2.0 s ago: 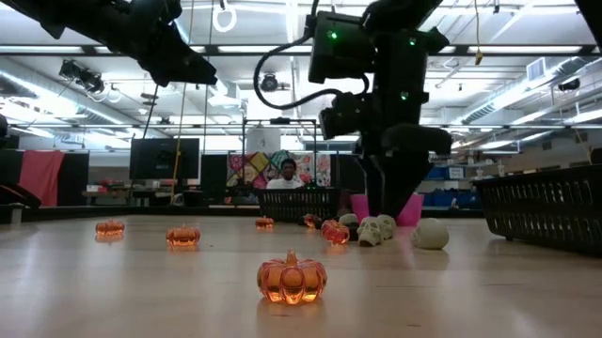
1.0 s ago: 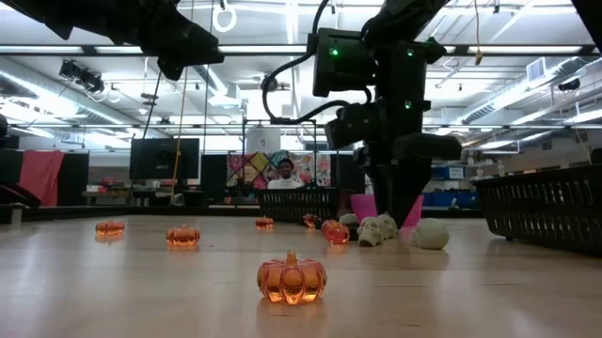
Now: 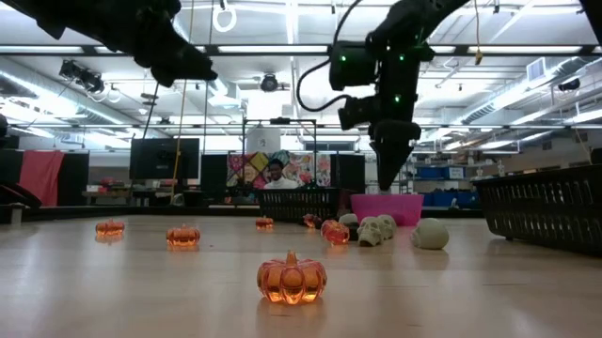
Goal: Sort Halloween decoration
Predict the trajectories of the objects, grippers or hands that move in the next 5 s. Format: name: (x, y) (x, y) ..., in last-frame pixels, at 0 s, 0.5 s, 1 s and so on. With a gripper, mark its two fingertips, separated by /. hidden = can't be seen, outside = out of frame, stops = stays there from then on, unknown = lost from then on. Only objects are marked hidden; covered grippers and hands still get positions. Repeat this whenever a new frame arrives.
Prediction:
translucent orange pumpkin: (182, 236) (182, 236) (182, 236) (182, 236) (182, 236) (182, 236) (183, 235) (211, 214) (265, 175) (293, 159) hidden
robot's left gripper: (213, 75)/(210, 67) (203, 107)/(200, 102) (233, 48)/(233, 47) (233, 11)/(233, 9) (228, 9)/(228, 5) (231, 24)/(232, 20) (234, 15)/(236, 10) (235, 20)/(237, 16) stops
robot's right gripper: (382, 189)/(380, 186) (347, 172)/(345, 168) (298, 138)/(295, 139) (238, 138)/(242, 142) (185, 193)/(175, 198) (174, 226)/(157, 220) (188, 239)/(180, 237) (204, 221)/(198, 221) (279, 152)/(277, 150) (299, 179)/(302, 176) (283, 156)/(287, 155)

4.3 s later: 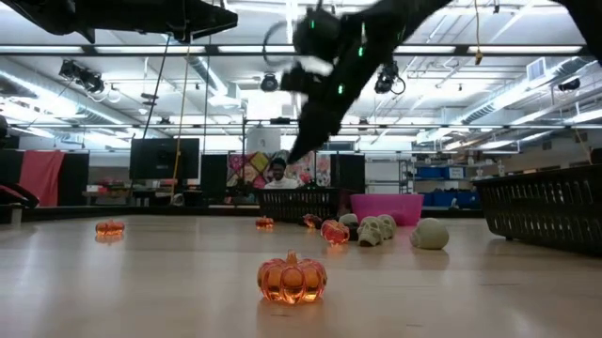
translucent orange pumpkin: (264, 223) (264, 223) (264, 223) (264, 223) (266, 223) (269, 223) (284, 210) (305, 189) hidden hidden hidden
robot's left gripper: (236, 23)/(237, 19) (235, 24)/(237, 20) (235, 23)/(237, 19) (235, 25)/(237, 20) (235, 24)/(237, 20) (235, 24)/(237, 20) (235, 23)/(237, 19) (226, 79)/(223, 68) (223, 119)/(219, 111) (180, 149)/(167, 139) (143, 200)/(119, 199)
robot's right gripper: (290, 162)/(291, 159) (300, 170)/(304, 168) (247, 162)/(253, 163) (243, 211)/(253, 208) (257, 224)/(266, 221) (259, 225)/(264, 222) (270, 209)/(274, 206) (305, 159)/(308, 158) (308, 182)/(313, 181) (323, 138)/(325, 139) (333, 133)/(334, 133)

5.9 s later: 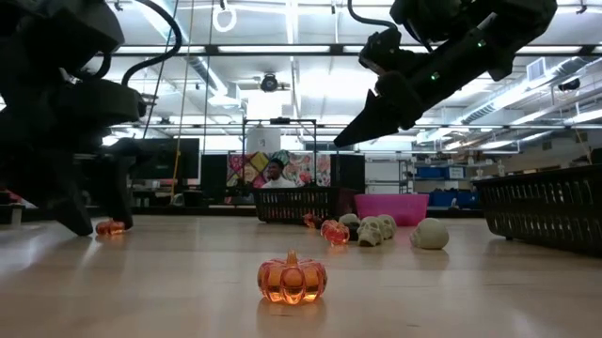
translucent orange pumpkin: (110, 228) (111, 228) (112, 227) (119, 227) (164, 207) (241, 174) (284, 168) (300, 179) hidden hidden hidden
robot's left gripper: (117, 229)/(82, 237) (114, 226)/(90, 230) (119, 227)/(101, 231) (117, 237)/(107, 239) (158, 214)/(150, 216) (260, 160)/(259, 161) (290, 176)/(292, 178) (300, 179)/(302, 180) (299, 180)/(302, 182) (315, 143)/(313, 148) (279, 166)/(274, 173)
robot's right gripper: (335, 143)/(337, 143) (335, 143)/(337, 143) (336, 144)/(338, 144) (336, 144)/(338, 144) (347, 144)/(349, 143) (359, 136)/(363, 135) (361, 140)/(365, 138) (363, 143)/(367, 140) (363, 143)/(367, 141) (371, 150)/(371, 148) (362, 192)/(354, 187)

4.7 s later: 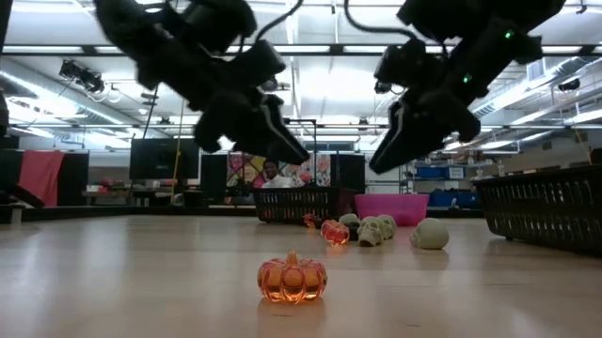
white toy skull: (349, 223) (349, 223) (349, 223) (348, 223) (340, 222) (341, 222) (341, 222) (346, 221) (351, 221) (369, 184) (385, 170)
robot's left gripper: (303, 157)/(299, 162) (273, 168)/(268, 173) (268, 174)/(265, 179) (266, 177)/(262, 182) (264, 181)/(260, 186) (264, 181)/(259, 186) (263, 182)/(259, 186) (261, 185)/(257, 189) (261, 185)/(257, 190) (258, 189)/(253, 194) (258, 189)/(253, 194)
robot's right gripper: (374, 171)/(371, 167) (354, 204)/(345, 196) (348, 219)/(341, 211) (352, 230)/(347, 225) (347, 223)/(344, 218) (351, 216)/(347, 212) (344, 217)/(338, 211) (342, 231)/(339, 227) (347, 226)/(344, 222) (368, 190)/(365, 185) (381, 176)/(379, 171)

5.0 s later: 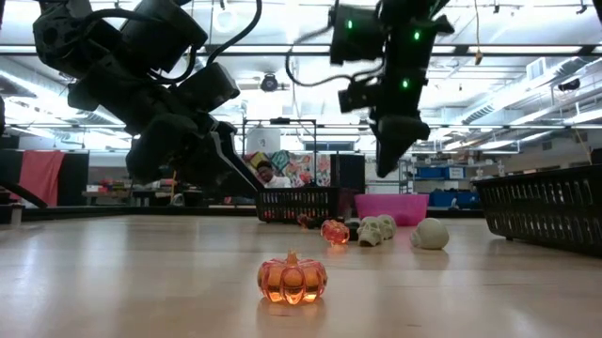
small black decoration: (353, 232) (353, 232) (353, 232) (352, 232) (350, 231) (349, 231) (376, 175) (469, 120) hidden hidden hidden
robot's left gripper: (258, 189)/(253, 194) (258, 188)/(254, 193) (258, 188)/(254, 193) (262, 183)/(259, 187) (265, 180)/(262, 183) (264, 180)/(261, 183) (264, 181)/(261, 184) (264, 181)/(261, 184) (264, 181)/(261, 184) (266, 179)/(263, 181) (264, 178)/(262, 178)
robot's right gripper: (381, 176)/(379, 171) (383, 200)/(382, 195) (355, 156)/(353, 154) (346, 185)/(337, 185) (347, 235)/(342, 228) (349, 233)/(347, 230) (355, 195)/(353, 193) (493, 103)/(488, 110) (574, 132)/(557, 148) (445, 117)/(431, 130) (402, 196)/(383, 192)

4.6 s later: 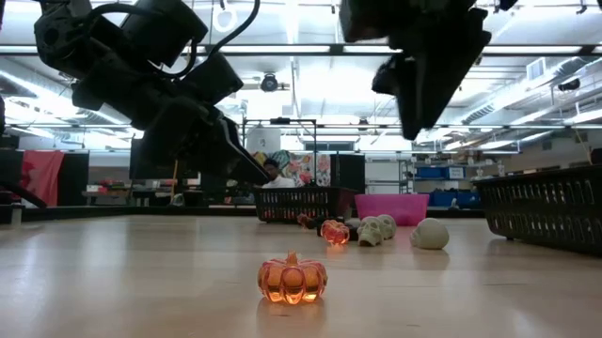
white toy skull: (384, 226) (383, 226) (383, 226) (383, 226) (370, 190) (382, 156) (387, 183) hidden hidden hidden hidden
translucent orange pumpkin: (335, 232) (335, 232) (335, 232) (335, 232) (335, 232) (335, 232) (335, 232) (335, 232) (335, 232) (335, 232) (323, 232)
robot's left gripper: (267, 178)/(264, 180) (263, 177)/(260, 178) (256, 185)/(252, 187) (256, 185)/(252, 187) (255, 187)/(251, 188) (255, 187)/(251, 188) (255, 187)/(251, 188) (254, 188)/(250, 189) (257, 184)/(253, 185) (256, 185)/(253, 187) (254, 187)/(251, 189)
robot's right gripper: (429, 126)/(412, 138) (399, 208)/(378, 202) (392, 229)/(371, 221) (392, 241)/(378, 235) (374, 207)/(366, 204) (391, 161)/(392, 158) (390, 189)/(392, 187) (354, 154)/(353, 155) (372, 157)/(358, 163) (372, 204)/(346, 200) (383, 239)/(357, 232)

